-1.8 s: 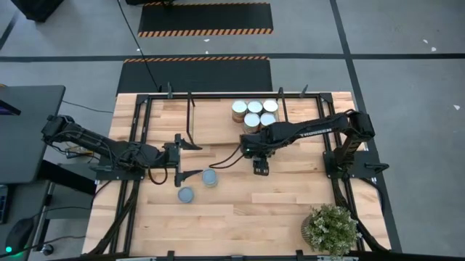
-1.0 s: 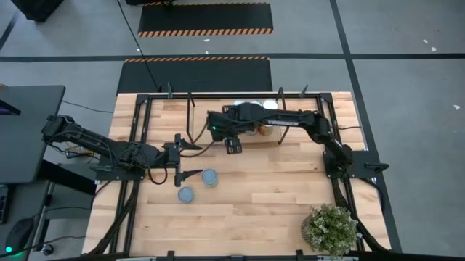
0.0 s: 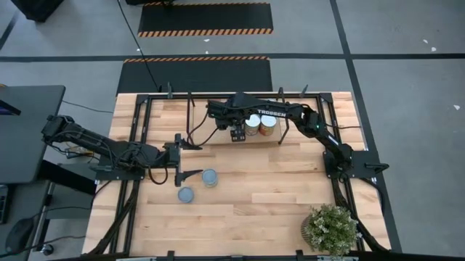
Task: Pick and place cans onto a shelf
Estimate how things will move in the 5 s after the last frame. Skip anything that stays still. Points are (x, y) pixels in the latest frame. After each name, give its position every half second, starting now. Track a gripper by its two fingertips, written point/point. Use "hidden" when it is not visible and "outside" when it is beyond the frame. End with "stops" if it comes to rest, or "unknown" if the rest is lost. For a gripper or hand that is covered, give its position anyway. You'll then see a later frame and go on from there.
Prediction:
robot's left gripper: (203, 149)/(203, 170) (203, 149)/(203, 170) (203, 149)/(203, 170) (203, 149)/(203, 170) (202, 153)/(201, 174) (196, 161)/(194, 181) (196, 160)/(194, 181) (195, 168)/(193, 187) (201, 168)/(204, 186) (207, 171)/(212, 189) (213, 169)/(219, 186)
robot's right gripper: (237, 132)/(236, 116) (237, 128)/(235, 112) (224, 126)/(223, 110) (229, 124)/(228, 107) (219, 153)/(216, 135) (219, 181)/(215, 164) (221, 188)/(218, 172) (229, 187)/(227, 170) (237, 180)/(238, 163) (244, 178)/(244, 161) (248, 178)/(247, 160)

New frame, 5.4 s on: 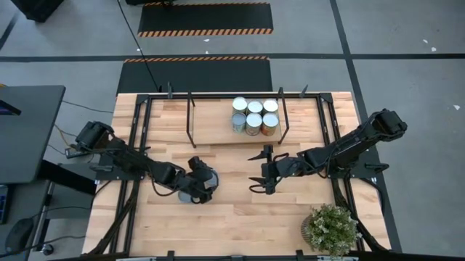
can with grey lid: (210, 178) (214, 169) (217, 132) (220, 111) (224, 104) (225, 108) (225, 112) stops
robot's left gripper: (213, 169)/(218, 185) (214, 166)/(219, 179) (222, 125)/(228, 137) (216, 102)/(224, 112) (222, 100)/(230, 109) (223, 104)/(229, 115) (223, 104)/(229, 119) (217, 103)/(222, 119) (214, 115)/(218, 133) (203, 164)/(204, 184) (187, 189)/(189, 210)

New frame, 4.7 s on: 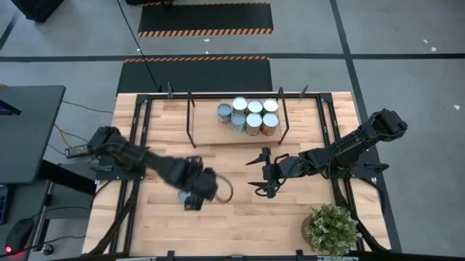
short blue-grey can: (186, 195) hidden hidden (186, 195) (186, 195) (186, 195) (187, 196) (187, 191) (214, 157) (220, 135) (224, 126)
robot's left gripper: (201, 174)/(201, 195) (182, 190)/(186, 212) (180, 190)/(183, 210) (168, 184)/(174, 202) (175, 190)/(180, 207) (180, 188)/(185, 205) (184, 188)/(190, 205) (186, 189)/(190, 201) (214, 158)/(218, 171) (219, 135)/(222, 147) (221, 124)/(224, 135)
robot's right gripper: (247, 182)/(246, 164) (247, 182)/(246, 164) (247, 183)/(245, 165) (247, 183)/(245, 165) (247, 184)/(244, 166) (246, 183)/(243, 165) (244, 176)/(241, 158) (244, 174)/(241, 157) (250, 173)/(248, 155) (250, 172)/(248, 154) (252, 168)/(252, 151)

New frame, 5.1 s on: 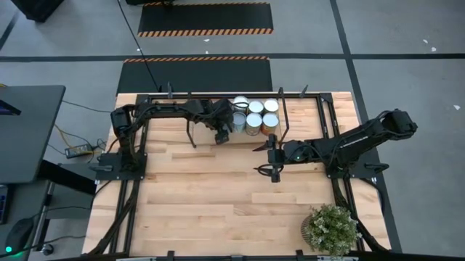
short blue-grey can: (225, 125) (225, 127) (224, 128) (224, 129) (224, 130) (224, 132) (223, 134) (223, 135) (223, 135) (223, 134) (225, 131)
robot's left gripper: (223, 123)/(226, 135) (223, 126)/(227, 138) (223, 129)/(226, 141) (222, 129)/(226, 141) (222, 130)/(226, 142) (224, 125)/(228, 141) (220, 124)/(224, 140) (213, 126)/(217, 142) (214, 123)/(218, 141) (218, 123)/(221, 141) (219, 118)/(223, 135)

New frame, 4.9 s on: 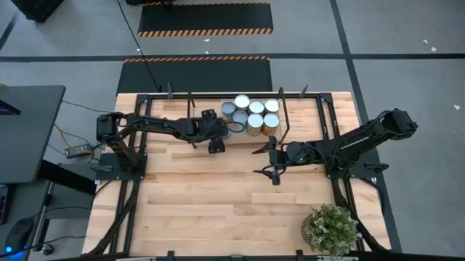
robot's left gripper: (218, 120)/(222, 138) (220, 116)/(224, 133) (224, 111)/(227, 130) (226, 82)/(234, 98) (229, 73)/(236, 88) (235, 77)/(239, 93) (236, 83)/(238, 99) (239, 77)/(241, 94) (235, 82)/(236, 98) (232, 77)/(233, 95) (226, 99)/(224, 115)
robot's right gripper: (253, 171)/(252, 153) (253, 171)/(252, 153) (252, 166)/(253, 149) (252, 164)/(253, 147) (252, 166)/(253, 149) (252, 166)/(253, 150) (252, 166)/(253, 150) (252, 166)/(253, 150) (252, 166)/(253, 150) (248, 145)/(251, 128) (269, 98)/(281, 87)

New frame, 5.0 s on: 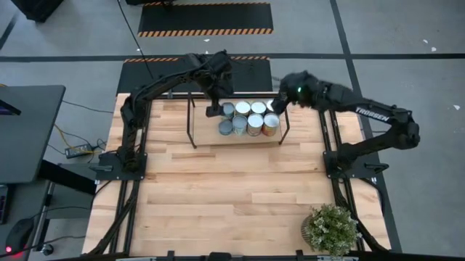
robot's left gripper: (226, 99)/(224, 115) (229, 103)/(230, 120) (223, 127)/(224, 146) (211, 132)/(213, 153) (205, 122)/(208, 144) (192, 124)/(196, 144) (179, 123)/(184, 141) (174, 122)/(178, 141) stops
robot's right gripper: (269, 98)/(281, 87) (276, 94)/(287, 83) (276, 123)/(282, 107) (279, 147)/(278, 129) (291, 149)/(289, 131) (295, 152)/(292, 135) (297, 149)/(296, 133) (299, 147)/(299, 130) (292, 153)/(291, 138) stops

